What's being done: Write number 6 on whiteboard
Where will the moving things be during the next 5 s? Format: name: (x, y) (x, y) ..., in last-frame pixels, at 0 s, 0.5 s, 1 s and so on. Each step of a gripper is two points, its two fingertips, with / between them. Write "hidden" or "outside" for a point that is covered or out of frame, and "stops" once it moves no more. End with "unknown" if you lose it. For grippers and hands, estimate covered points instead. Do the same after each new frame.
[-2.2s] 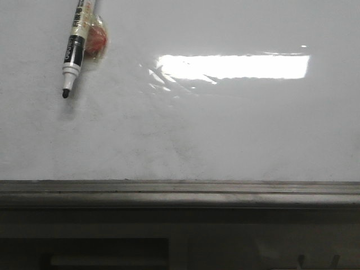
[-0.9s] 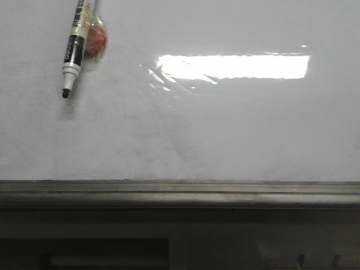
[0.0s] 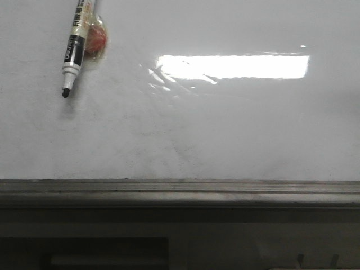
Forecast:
black marker with taped red magnet: (80, 38) (80, 38) (80, 38) (99, 36) (117, 34) (161, 38) (212, 42) (213, 32) (206, 25) hidden (292, 0)
left gripper: outside outside (77, 30)/(29, 47) (99, 38)/(57, 47) (121, 46)/(86, 47) (163, 59)/(130, 54) (208, 68)/(174, 60) (214, 55)/(178, 46) (213, 45)/(175, 35) outside outside
right gripper: outside outside outside outside outside (330, 13)/(337, 0) (272, 24)/(271, 3) (246, 19)/(227, 5) (243, 8)/(229, 0) outside outside

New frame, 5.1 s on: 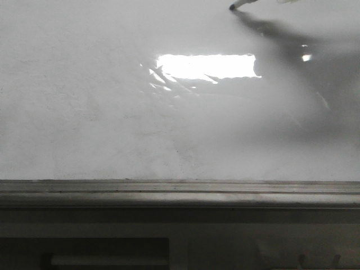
black marker with taped red magnet: (292, 0) (273, 57) (266, 15) (271, 0) (270, 5) (270, 5) (269, 8) hidden (64, 9) (83, 21) (94, 29)
left gripper: outside outside outside outside (190, 2)/(141, 0) (239, 38)/(191, 28) (254, 57)/(213, 44) outside (78, 35)/(51, 47) (95, 50)/(70, 59) (110, 49)/(73, 59)
right gripper: outside (287, 36)/(291, 43) (279, 2)/(285, 8) outside outside outside outside outside outside outside outside

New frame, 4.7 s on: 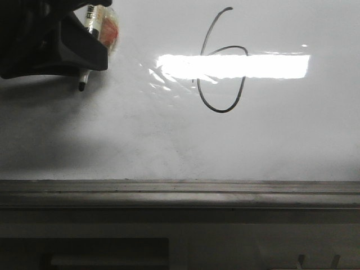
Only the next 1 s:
left gripper: (106, 60)/(82, 67) (112, 43)/(68, 54) (118, 26)/(53, 41)

